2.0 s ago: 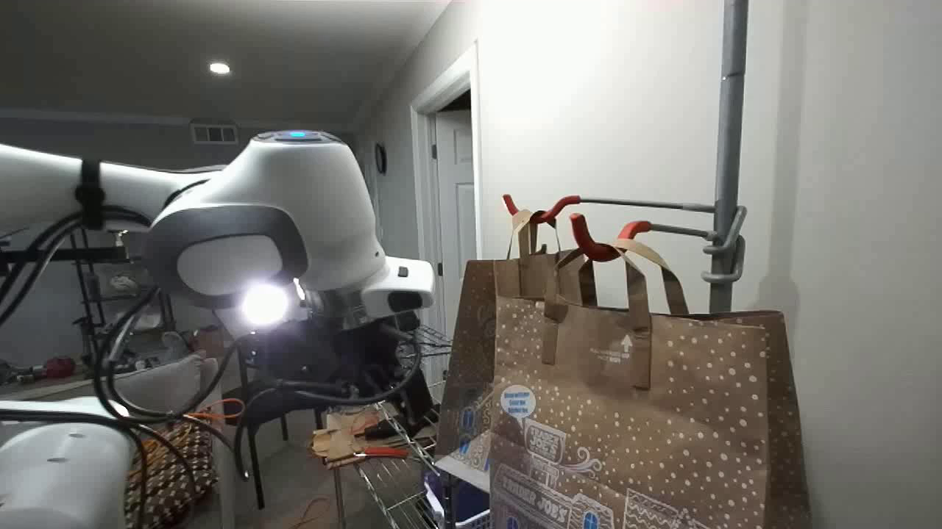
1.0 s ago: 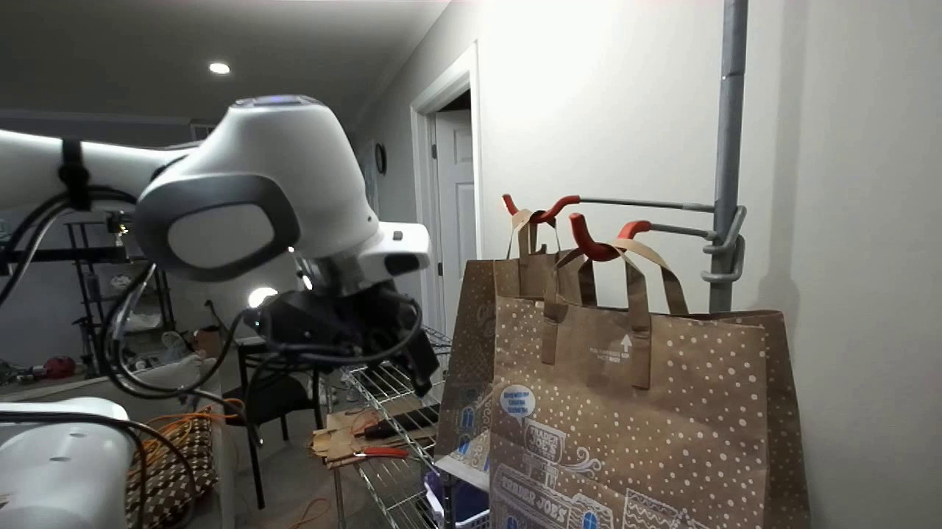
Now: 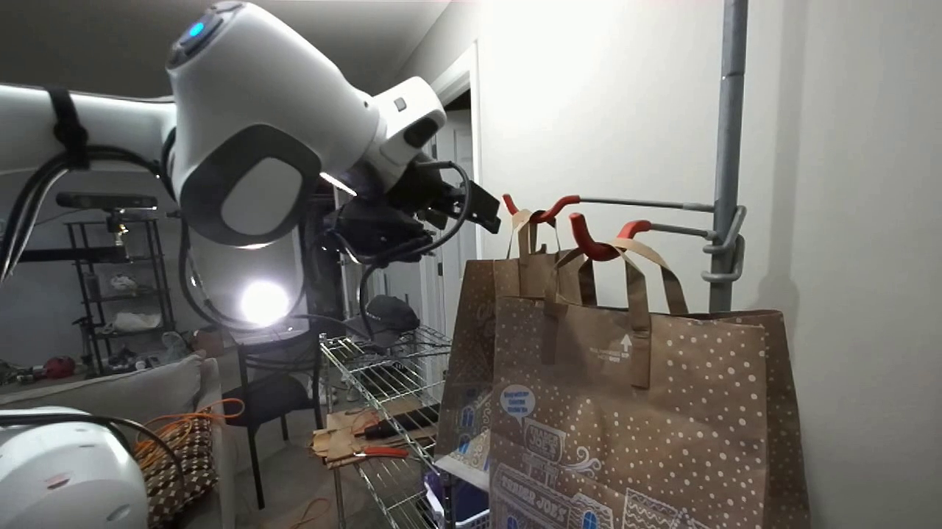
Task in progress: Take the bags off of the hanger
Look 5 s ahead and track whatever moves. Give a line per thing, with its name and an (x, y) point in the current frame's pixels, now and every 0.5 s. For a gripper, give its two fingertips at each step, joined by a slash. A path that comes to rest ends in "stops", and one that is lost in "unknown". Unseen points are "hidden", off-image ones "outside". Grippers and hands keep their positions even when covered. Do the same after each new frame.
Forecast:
brown paper bag: (518, 367) (518, 367) (518, 367) (518, 367) (518, 367) (518, 367) (518, 367) (518, 367) (518, 365) (524, 352) (514, 336)
gripper: (494, 228)/(446, 225) (502, 226)/(453, 221) (522, 241)/(470, 233) (517, 255)/(467, 246) (517, 252)/(466, 245) (522, 221)/(473, 221) (543, 236)/(493, 234) (548, 233)/(500, 229) (538, 232)/(513, 229) (528, 224)/(526, 224) (534, 196)/(531, 196)

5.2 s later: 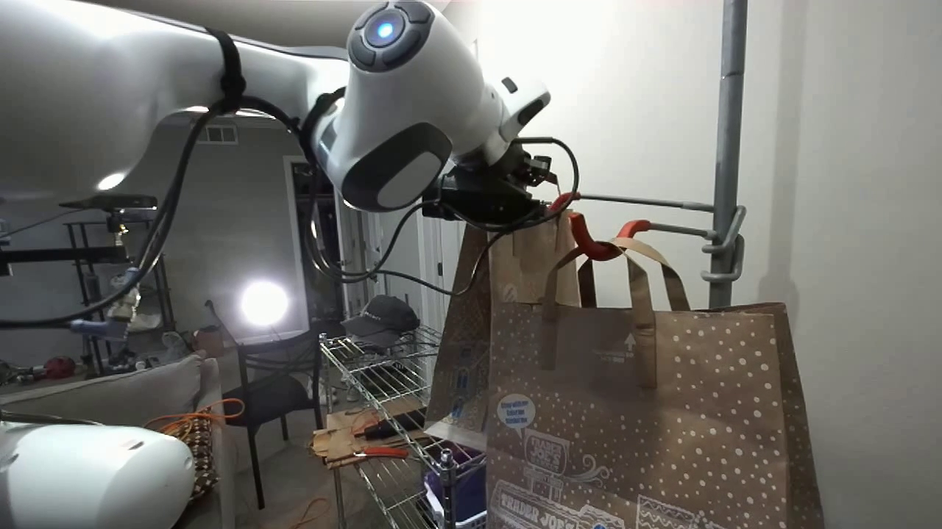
brown paper bag: (506, 329) (490, 324) (483, 322) (461, 320) (429, 329) (429, 329) (415, 320) (422, 307) (419, 298) (411, 301) (409, 311)
brown paper bag: (646, 438) (636, 436) (635, 434) (593, 438) (582, 440) (653, 431) (630, 435) (637, 437) (638, 437) (628, 438) (624, 438)
grey pole hanger with red hooks: (704, 250) (701, 249) (693, 248) (665, 249) (686, 251) (705, 250) stops
gripper: (523, 187)/(521, 187) (491, 187)/(489, 186) (482, 197)/(480, 197) (456, 191)/(454, 191) (445, 214)/(443, 214) (438, 214)/(435, 214) (426, 211)/(424, 211) (433, 208)/(431, 208) (420, 215)/(419, 215) stops

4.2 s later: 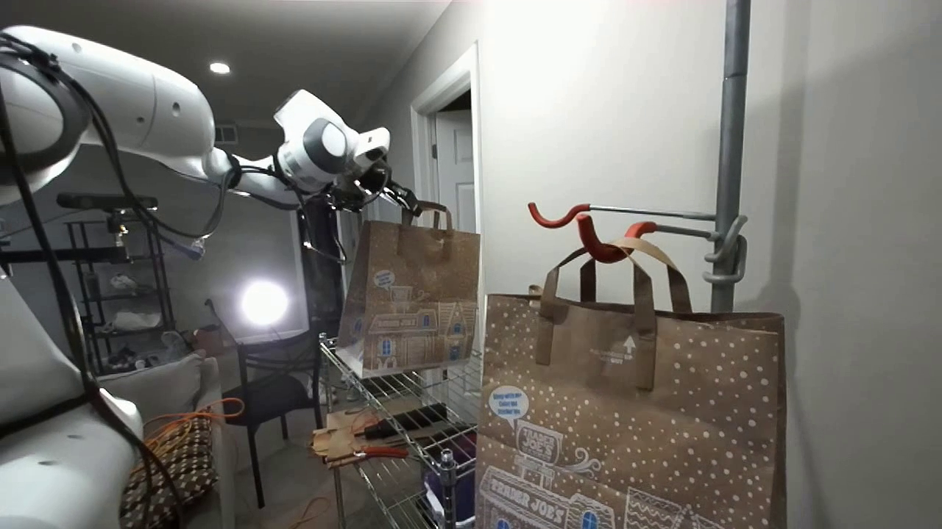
brown paper bag: (412, 295) (410, 305) (409, 315) stops
gripper: (419, 213)/(419, 213) (419, 213)/(418, 213) (425, 217)/(423, 216) (431, 214)/(419, 211) (432, 210)/(410, 205) (444, 199)/(420, 195) (446, 232)/(421, 224) (445, 261)/(421, 246) (467, 280)/(450, 253) (520, 296)/(504, 258) (536, 296)/(537, 254)

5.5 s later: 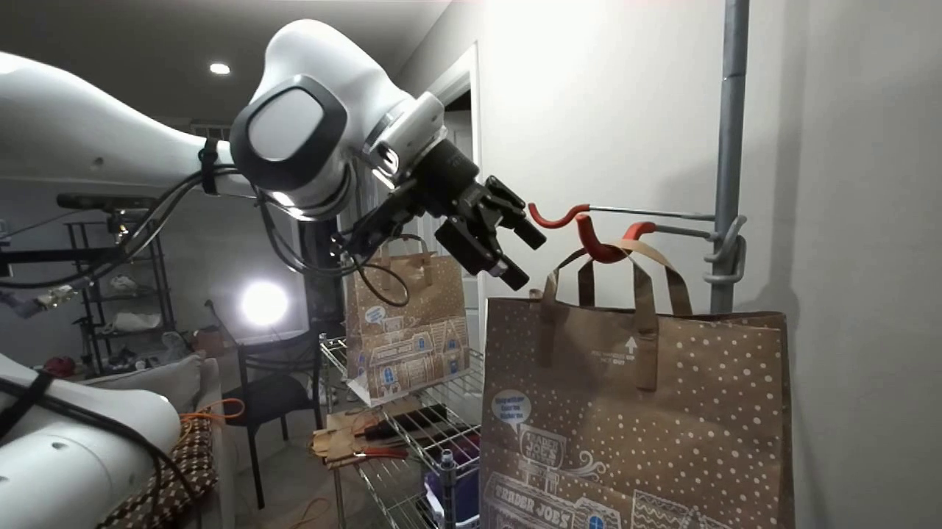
brown paper bag: (636, 438) (627, 437) (645, 438) (626, 439) (635, 440) (644, 440) (649, 439) (638, 429) (635, 406) (592, 392) (544, 379)
gripper: (523, 283)/(541, 246) (521, 270)/(541, 239) (542, 274)/(560, 248) (579, 287)/(598, 256) (594, 277)/(610, 247) (605, 277)/(614, 257) (607, 267)/(609, 263) (596, 260)/(596, 259) (583, 219)/(584, 218) (551, 207)/(552, 207) (507, 198)/(508, 198)

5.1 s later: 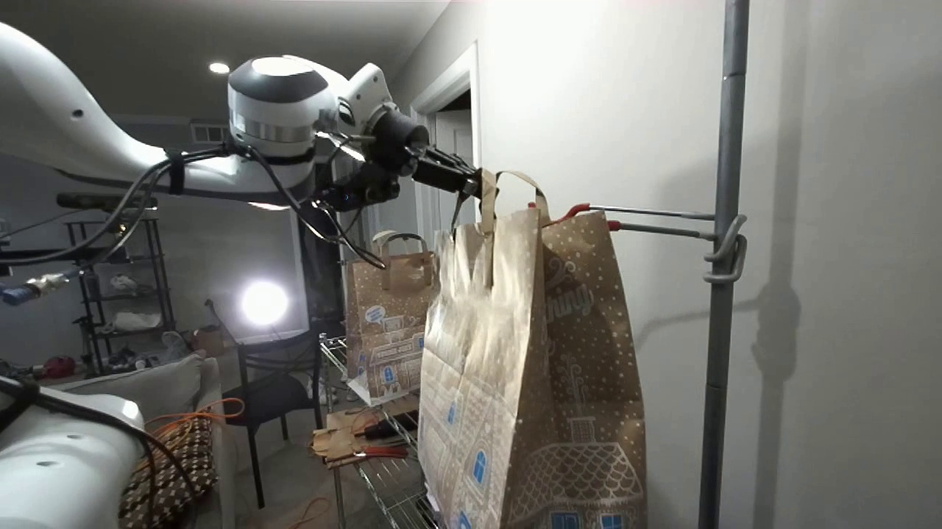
brown paper bag: (531, 375) (503, 349) (475, 323) (450, 311) (427, 307) (409, 312) (410, 326) (434, 334) (466, 330) (479, 333) (483, 348)
gripper: (495, 195)/(496, 195) (458, 177)/(459, 177) (436, 174)/(437, 174) (417, 182)/(417, 182) (408, 202)/(407, 202) (392, 212)/(391, 212) (396, 226)/(394, 226) (420, 235)/(418, 235) (448, 231)/(447, 230) (456, 230)/(450, 229) (463, 226)/(440, 223)

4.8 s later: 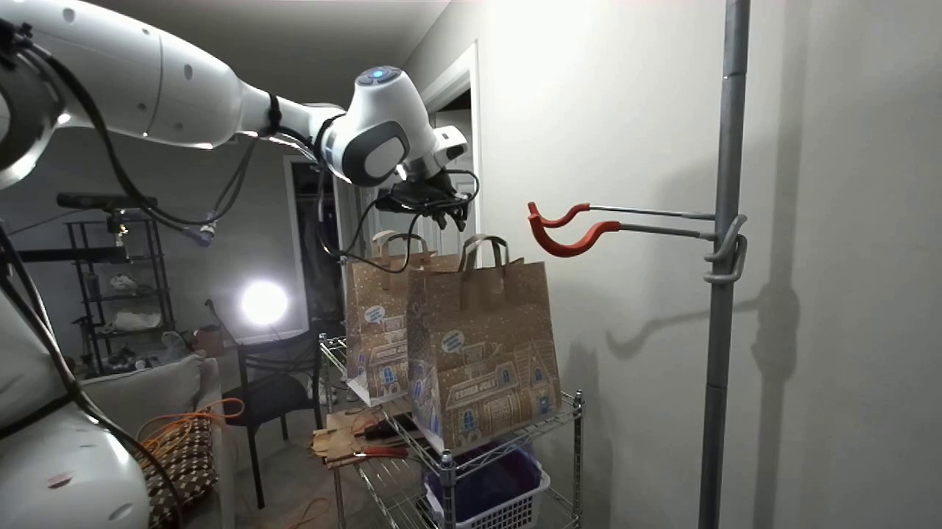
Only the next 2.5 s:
gripper: (461, 229)/(445, 227) (456, 211)/(423, 209) (422, 176)/(386, 180) (422, 165)/(388, 171) stops

